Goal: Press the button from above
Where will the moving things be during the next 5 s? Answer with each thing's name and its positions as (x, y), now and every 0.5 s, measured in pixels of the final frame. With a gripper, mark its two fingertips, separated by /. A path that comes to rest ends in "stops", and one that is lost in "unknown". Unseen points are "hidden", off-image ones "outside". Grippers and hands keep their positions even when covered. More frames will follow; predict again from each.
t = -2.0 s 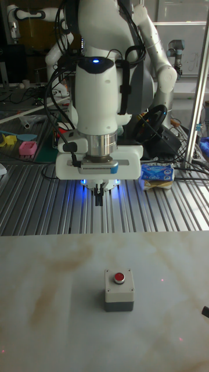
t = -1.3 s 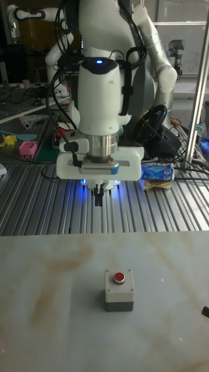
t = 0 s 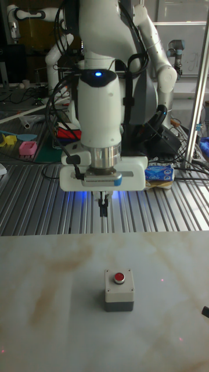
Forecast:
robot gripper: (102, 216)/(106, 216) (104, 224)/(108, 224) (107, 232)/(111, 232) (108, 237)/(112, 237) (109, 239)/(113, 239) (109, 240)/(113, 241) (102, 240)/(121, 241) (93, 239)/(130, 241) (90, 244)/(127, 246) (87, 249)/(124, 251) (84, 254)/(122, 256)

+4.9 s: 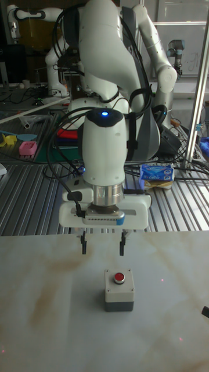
robot gripper: (84, 253)/(121, 255) (84, 257)/(122, 259) (85, 261)/(122, 263) (85, 264)/(122, 266) (84, 267)/(121, 269) (83, 270)/(120, 272) (83, 271)/(120, 273) (84, 272)/(120, 274) (84, 274)/(120, 276) (84, 276)/(120, 277) (83, 276)/(119, 278)

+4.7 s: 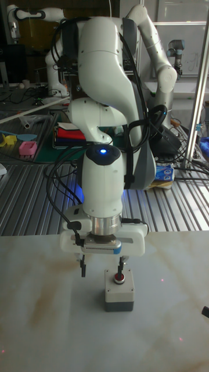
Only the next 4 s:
robot gripper: (84, 276)/(120, 278) (83, 276)/(119, 278) (83, 277)/(119, 278) (83, 277)/(119, 279) (83, 278)/(119, 280) (83, 274)/(119, 276) (82, 265)/(118, 267) (81, 255)/(117, 258) (81, 249)/(117, 252)

